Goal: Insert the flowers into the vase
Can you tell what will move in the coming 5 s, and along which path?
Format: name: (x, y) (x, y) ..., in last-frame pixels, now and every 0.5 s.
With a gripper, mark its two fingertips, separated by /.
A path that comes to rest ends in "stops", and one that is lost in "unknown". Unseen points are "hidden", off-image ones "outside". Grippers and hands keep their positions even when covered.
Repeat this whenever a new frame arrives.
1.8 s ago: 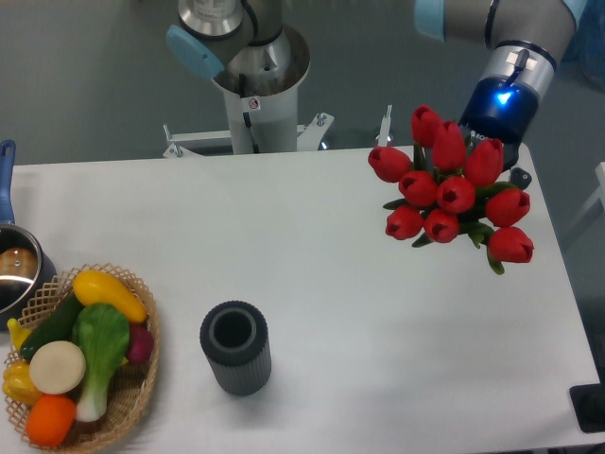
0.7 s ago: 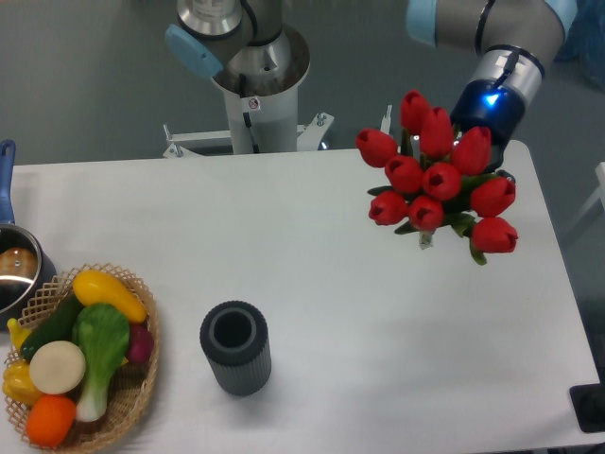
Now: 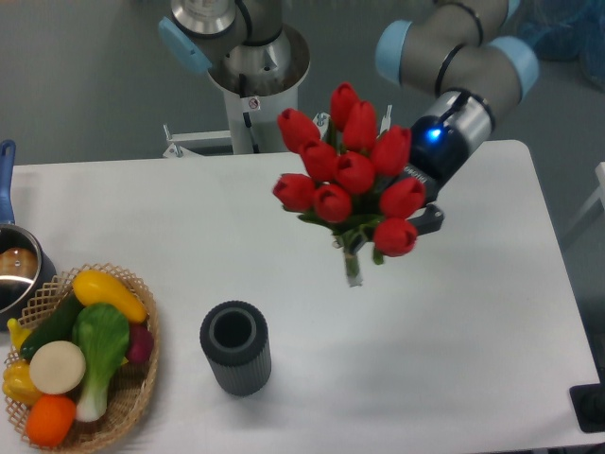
red tulip bouquet: (351, 178) (297, 183) (247, 189) (229, 202) (222, 220) (220, 233) (217, 242) (217, 253) (220, 266) (225, 277) (229, 286)
gripper: (352, 252)/(339, 242) (301, 253)/(294, 245) (254, 263)/(247, 255) (235, 275)/(229, 266) (228, 284)/(222, 275) (228, 295)/(222, 286) (222, 296)/(216, 287) (222, 301)/(217, 292) (226, 314)/(220, 305) (229, 321)/(224, 313) (231, 327)/(225, 318)

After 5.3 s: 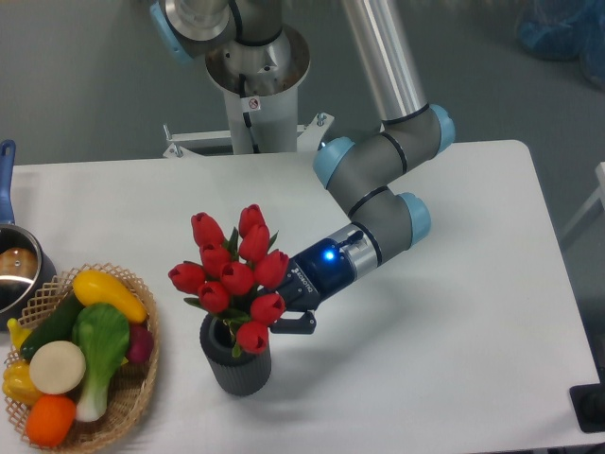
red tulip bouquet: (232, 292) (235, 295) (236, 296) (243, 296) (260, 295) (265, 300) (245, 305) (231, 303) (211, 309) stops
gripper: (236, 330)/(230, 321) (240, 333)/(233, 323) (241, 334)/(232, 322) (242, 337)/(232, 322) (242, 339)/(231, 322) (248, 342)/(230, 316) (258, 346)/(230, 305) (266, 343)/(231, 293) (278, 335)/(241, 287) (334, 320)/(290, 277) (411, 310)/(358, 273)

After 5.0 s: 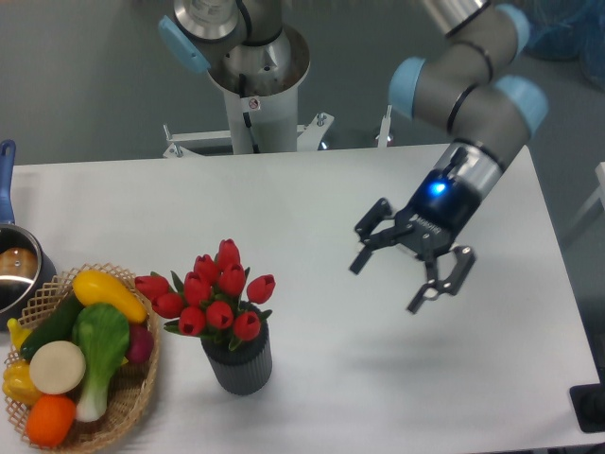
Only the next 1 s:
gripper: (411, 310)/(358, 273) (492, 237)/(429, 216) (517, 165)/(452, 157)

